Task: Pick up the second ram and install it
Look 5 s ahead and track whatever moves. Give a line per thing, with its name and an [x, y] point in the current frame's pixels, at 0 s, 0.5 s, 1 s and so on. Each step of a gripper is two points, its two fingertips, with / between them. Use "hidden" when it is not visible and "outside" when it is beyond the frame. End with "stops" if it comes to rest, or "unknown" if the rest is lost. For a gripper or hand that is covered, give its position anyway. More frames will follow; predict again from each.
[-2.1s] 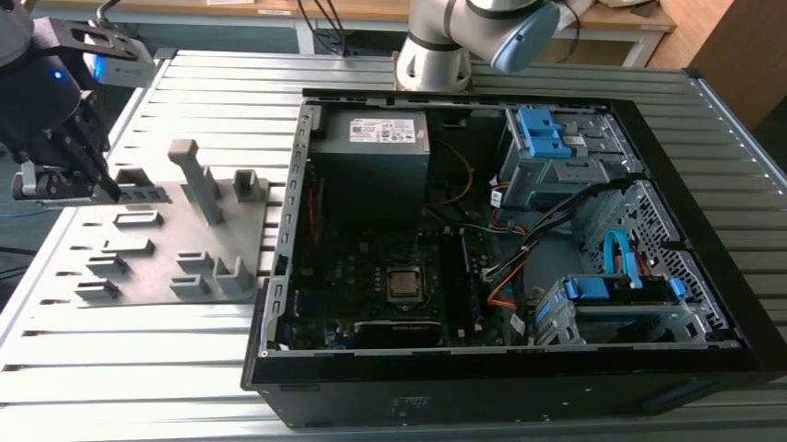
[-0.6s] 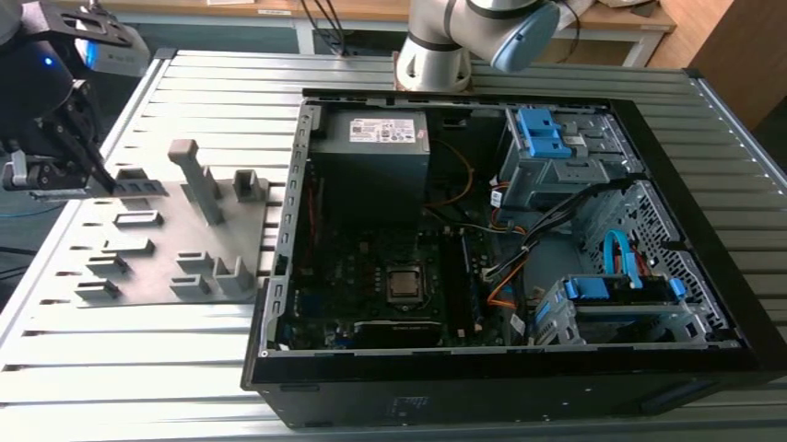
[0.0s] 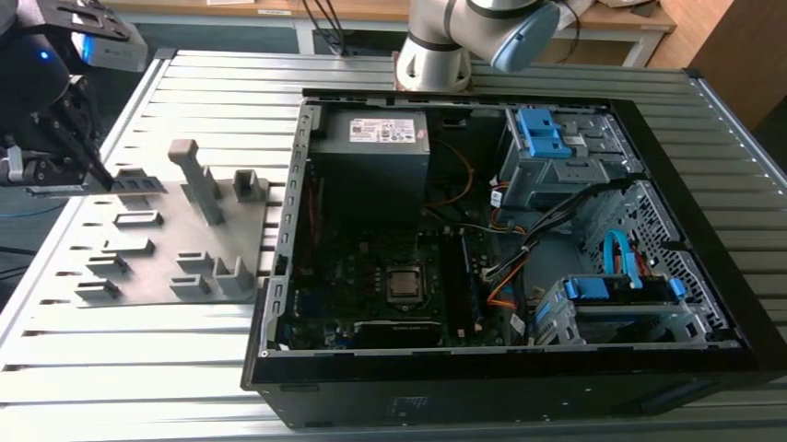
RAM stick with white label: [96, 188] [93, 185] [91, 182] [89, 179] [85, 176] [82, 172] [79, 168] [74, 161] [69, 155] [64, 147] [60, 143]
gripper: [101, 184]/[100, 187] [99, 181]/[98, 184] [98, 179]/[96, 182] [96, 176]/[94, 179] [94, 173]/[93, 176] [91, 170]/[90, 173] [87, 164]/[86, 167] [82, 157]/[81, 160] [77, 151]/[76, 154] [72, 144]/[71, 147] [68, 138]/[66, 141]

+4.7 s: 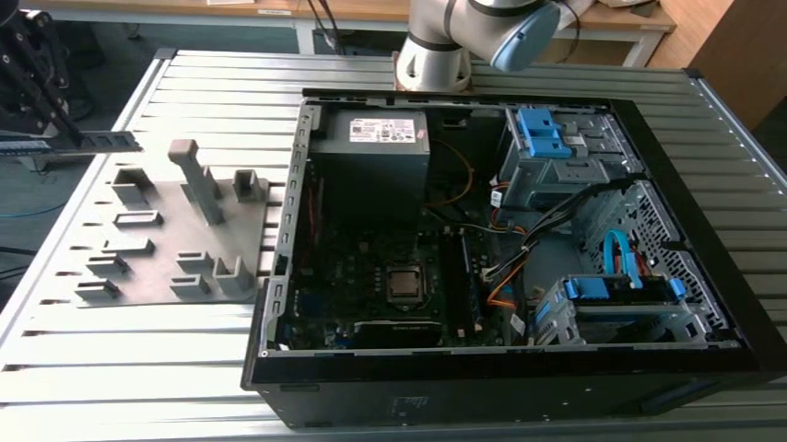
RAM stick with white label: [61, 144] [60, 142] [61, 141] [65, 141] [79, 141] [92, 141] [106, 141] [119, 141] [131, 141] [143, 141] [155, 141]
gripper: [70, 141]/[69, 144] [68, 138]/[66, 141] [67, 137]/[66, 140] [73, 137]/[72, 141] [86, 138]/[85, 141] [102, 138]/[101, 141] [117, 138]/[116, 141] [130, 138]/[129, 142] [142, 139]/[141, 142] [154, 139]/[153, 142] [165, 139]/[164, 142]

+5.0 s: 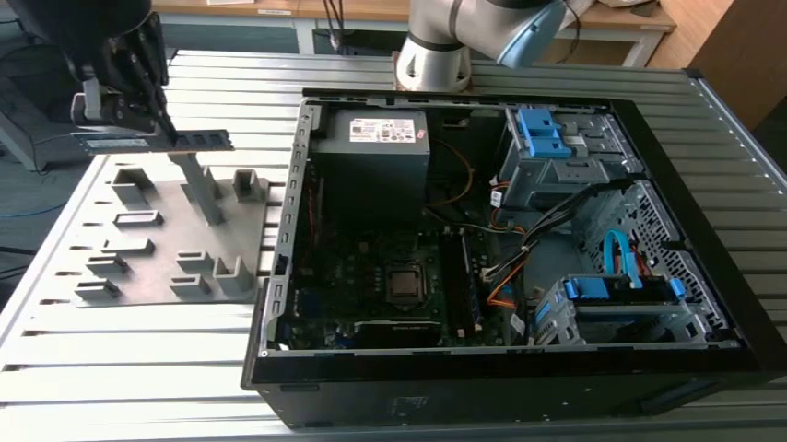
RAM stick with white label: [155, 141] [167, 141] [180, 141] [192, 141] [204, 141] [216, 142] [230, 142] [248, 142] [268, 143] [287, 144] [303, 144]
gripper: [165, 139]/[164, 142] [179, 139]/[178, 142] [192, 139]/[191, 143] [205, 140]/[204, 143] [213, 140]/[212, 143] [224, 140]/[223, 143] [239, 140]/[238, 143] [258, 141]/[258, 144] [278, 141]/[278, 144] [297, 141]/[297, 144] [313, 142]/[313, 145]

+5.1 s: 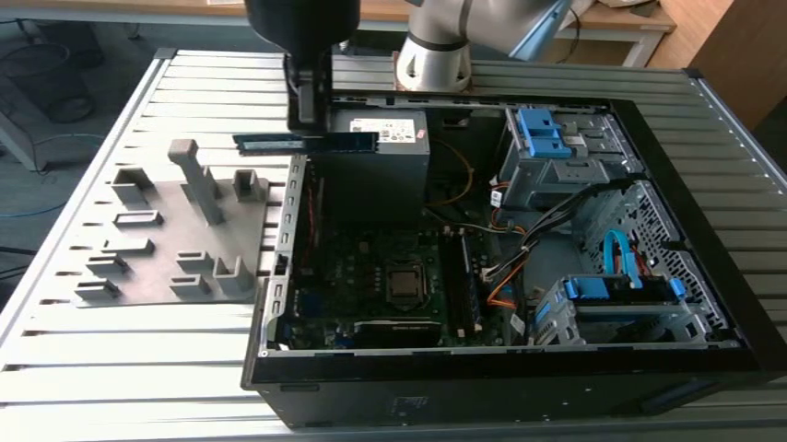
RAM stick with white label: [306, 144] [321, 144] [337, 144] [352, 145] [365, 145] [379, 145] [393, 148] [407, 152] [421, 155] [432, 162] [441, 168]
gripper: [316, 142]/[316, 145] [330, 142]/[330, 145] [345, 142]/[345, 145] [359, 142]/[359, 145] [374, 143]/[374, 146] [389, 143]/[389, 146] [407, 143]/[407, 146] [424, 143]/[425, 146] [431, 150]/[431, 153] [436, 163]/[436, 166] [445, 171]/[446, 174]

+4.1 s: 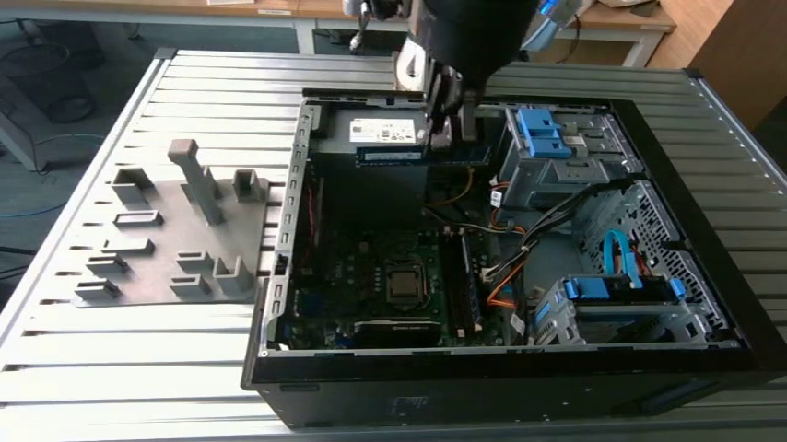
RAM stick with white label: [424, 156] [433, 163] [443, 170] [452, 177] [461, 184] [468, 189] [475, 192] [481, 195] [476, 200] [470, 205] [465, 210]
gripper: [431, 153]/[432, 156] [437, 165]/[437, 168] [448, 172]/[449, 175] [460, 177]/[460, 180] [468, 182]/[468, 185] [474, 186]/[475, 189] [481, 189]/[481, 192] [485, 193]/[485, 196] [482, 200]/[482, 203] [469, 204]/[470, 207] [464, 210]/[465, 213]

